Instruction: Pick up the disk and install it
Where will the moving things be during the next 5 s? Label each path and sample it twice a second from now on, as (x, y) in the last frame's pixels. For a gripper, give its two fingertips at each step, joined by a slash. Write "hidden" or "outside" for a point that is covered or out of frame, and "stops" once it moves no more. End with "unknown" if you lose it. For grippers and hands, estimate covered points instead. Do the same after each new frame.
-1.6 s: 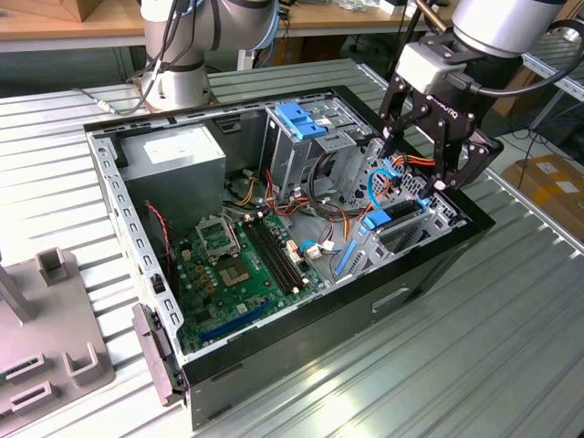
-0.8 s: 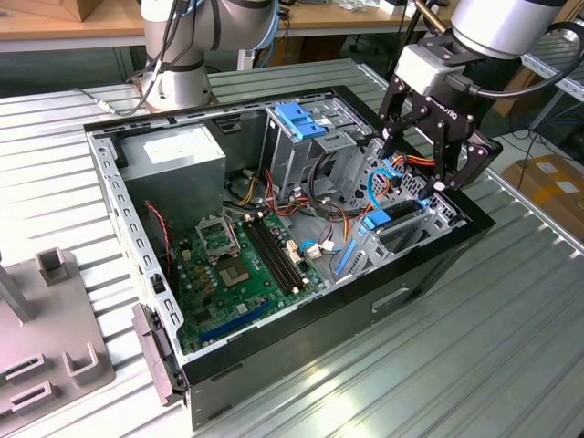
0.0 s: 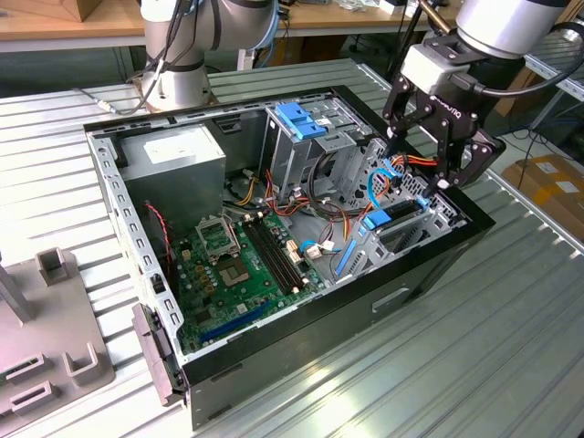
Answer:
gripper: (392, 156)/(428, 192) (391, 161)/(425, 195) (388, 164)/(423, 198) (388, 164)/(422, 198) (388, 164)/(422, 198) (392, 173)/(414, 195) (398, 180)/(407, 190) (397, 179)/(406, 189) (398, 178)/(408, 187) (399, 178)/(407, 187) (401, 181)/(405, 184)

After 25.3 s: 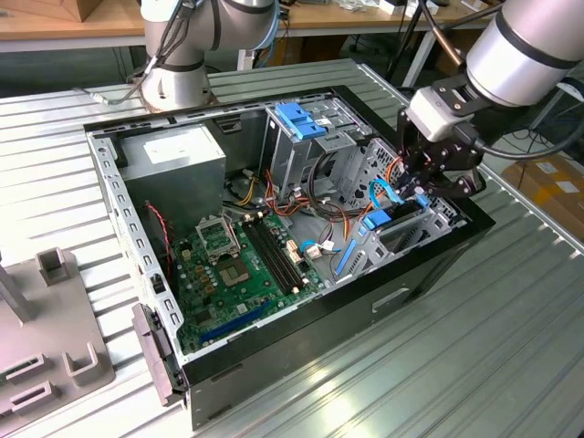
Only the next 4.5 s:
gripper: (402, 185)/(408, 193) (395, 178)/(401, 186) (395, 178)/(401, 185) (395, 177)/(400, 185) (400, 175)/(406, 183) (404, 177)/(410, 184) (406, 174)/(412, 181) stops

